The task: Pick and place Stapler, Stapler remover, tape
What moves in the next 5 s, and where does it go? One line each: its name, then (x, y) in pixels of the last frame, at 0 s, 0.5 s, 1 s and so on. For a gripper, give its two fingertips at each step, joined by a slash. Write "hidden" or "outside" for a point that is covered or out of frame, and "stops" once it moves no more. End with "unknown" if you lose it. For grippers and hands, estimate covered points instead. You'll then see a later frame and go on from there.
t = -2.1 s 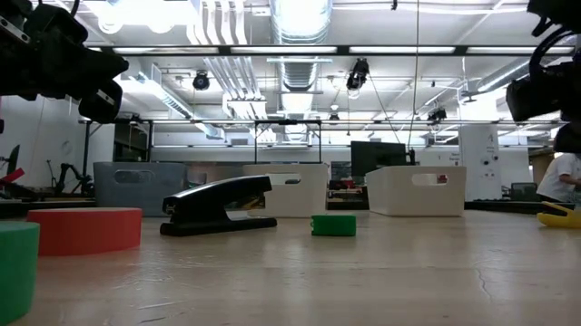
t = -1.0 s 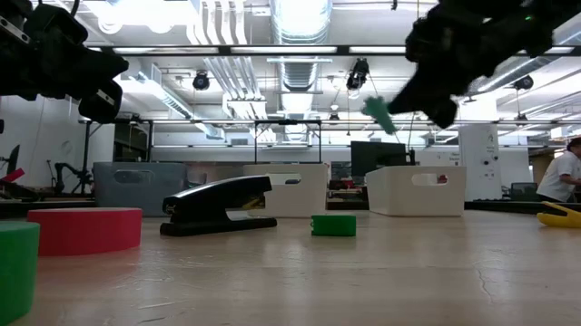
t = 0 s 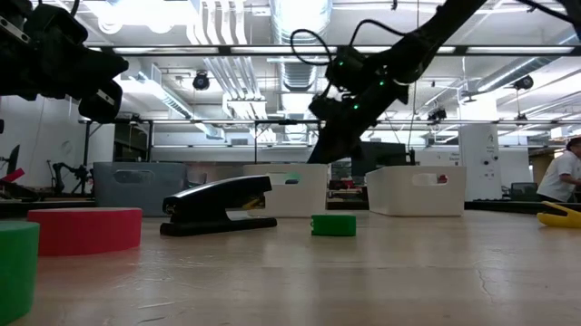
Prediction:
red tape roll: (84, 231) (84, 231) (84, 231) (84, 231) (84, 231) (84, 231) (84, 231) (86, 229) (89, 223) (93, 218) (233, 105)
robot's left gripper: (124, 83)/(122, 82) (124, 83)/(122, 82) (124, 83)/(122, 82) (124, 83)/(122, 81) (139, 27)/(138, 24) (169, 74)/(167, 63) (186, 85)/(183, 61) (145, 157)/(138, 141) (108, 214)/(95, 213) (105, 230)/(101, 231) (241, 132)/(244, 128)
robot's right gripper: (308, 166)/(308, 166) (304, 164)/(306, 165) (316, 90)/(313, 104) (420, 14)/(404, 33) outside outside outside outside outside stops

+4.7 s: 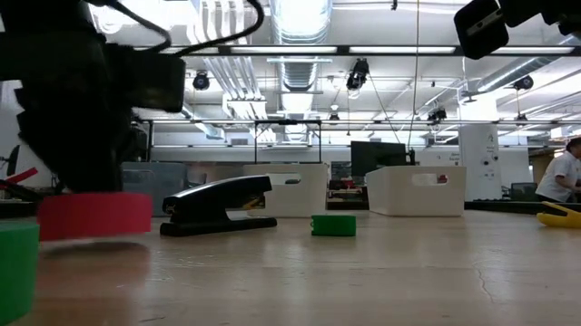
red tape roll: (94, 216) (291, 57) (342, 9) (354, 2) (364, 1) (368, 2) (378, 27) (392, 87) (406, 147) (420, 172) (421, 182)
robot's left gripper: (118, 223)/(116, 223) (308, 52)/(311, 48) (334, 23)/(339, 18) (357, 5)/outside outside (365, 1)/outside (352, 3)/outside outside outside outside outside
robot's right gripper: outside outside outside outside outside outside outside (396, 91)/(398, 93) (396, 147)/(398, 148) (410, 177)/(411, 177) (408, 181)/(409, 182)

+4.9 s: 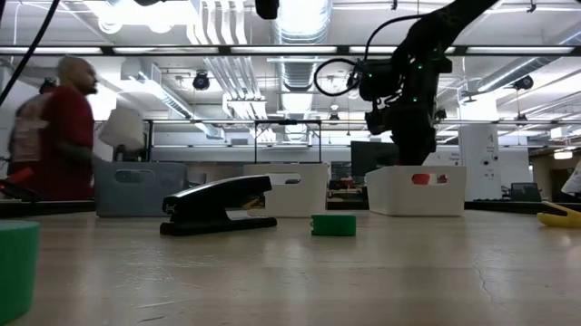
green tape roll: (13, 272) (13, 272) (13, 272) (13, 272) (13, 272) (13, 272) (21, 260) (199, 186) (332, 119) (370, 60) (396, 21)
robot's left gripper: outside outside outside (302, 108)/(302, 89) (149, 146)/(115, 118) (28, 239)/outside (59, 263)/(4, 264) (240, 205)/(239, 205) (334, 91)/(338, 91) (359, 38)/(365, 36) (377, 24)/(383, 22)
robot's right gripper: (406, 180)/(408, 181) (407, 171)/(410, 174) (403, 124)/(407, 131) (414, 86)/(413, 99) (424, 78)/(419, 94) (416, 68)/(412, 85) (415, 66)/(411, 84) (414, 66)/(410, 83) (429, 34)/(413, 56) (458, 17)/(431, 45) (438, 11)/(412, 42)

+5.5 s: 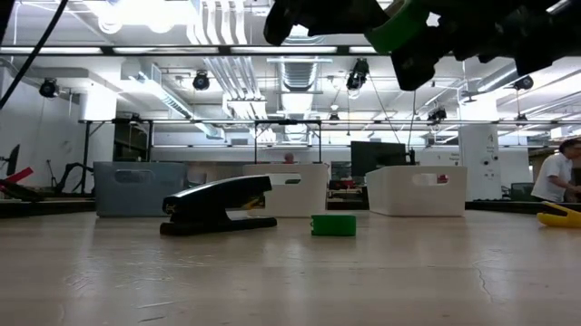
green tape roll: (397, 26) (398, 35) (395, 109) (403, 145) (420, 175) (424, 183) stops
yellow staple remover: (561, 216) (561, 216) (561, 216) (561, 216) (561, 216) (561, 216) (561, 216) (561, 216) (561, 216) (556, 214) (523, 183)
robot's left gripper: (377, 30)/(383, 27) (373, 35)/(384, 29) (354, 52)/(374, 45) (354, 52)/(373, 45) (353, 54)/(372, 48) (352, 55)/(372, 48) (352, 55)/(372, 48) (352, 55)/(372, 49) (352, 56)/(372, 49) (352, 56)/(372, 49) (372, 53)/(391, 42)
robot's right gripper: (410, 4)/(387, 30) (402, 22)/(396, 29) (386, 108)/(386, 111) (397, 147)/(399, 149) (408, 182)/(411, 182) (406, 152)/(411, 155) (450, 126)/(456, 138) (532, 151)/(532, 163) (565, 203)/(564, 202) (560, 214)/(558, 213) (518, 186)/(516, 188)

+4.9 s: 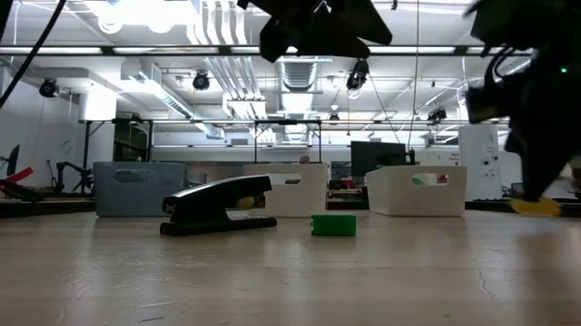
yellow staple remover: (535, 204) (474, 100) (445, 57) (430, 32) (426, 29) (423, 32) (421, 36) (414, 48) (402, 71) (362, 102) (247, 116)
robot's left gripper: (366, 54)/(385, 44) (397, 39)/(414, 20) (407, 41)/(425, 21) (407, 38)/(427, 17) (406, 41)/(426, 22) (411, 38)/(421, 28) (411, 38)/(420, 30) (400, 54)/(408, 48) (386, 68)/(394, 64) (357, 92)/(365, 90) (233, 99)/(240, 101)
robot's right gripper: (534, 199)/(533, 199) (478, 98)/(470, 104) (453, 36)/(444, 42) (435, 20)/(428, 26) (434, 18)/(427, 24) (429, 22)/(423, 27) (432, 20)/(422, 29) (440, 35)/(422, 49) (440, 62)/(426, 73) (426, 86)/(422, 90) (432, 98)/(429, 101)

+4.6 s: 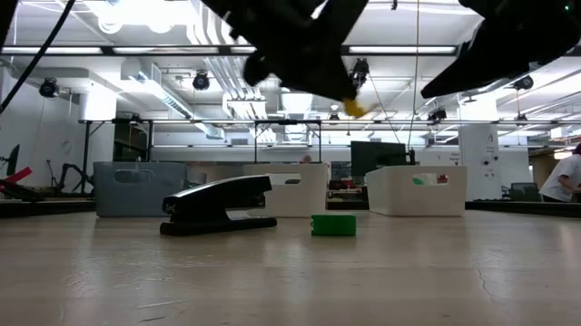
yellow staple remover: (356, 106) (231, 117) hidden hidden hidden hidden hidden hidden hidden hidden hidden
robot's left gripper: (345, 95)/(353, 94) (221, 102)/(228, 104) (181, 142)/(187, 147) (169, 159)/(176, 164) (181, 154)/(194, 163) (257, 111)/(271, 115) (302, 101)/(316, 98) (299, 122)/(312, 119) (289, 142)/(302, 139) (252, 170)/(269, 168) (226, 191)/(245, 190)
robot's right gripper: (427, 90)/(424, 94) (433, 98)/(429, 101) (433, 100)/(429, 102) (433, 103)/(430, 104) (432, 101)/(430, 103) (431, 62)/(431, 62) (477, 42)/(477, 42) (477, 59)/(477, 59) (487, 83)/(487, 83) (478, 88)/(478, 88) (478, 88)/(478, 88)

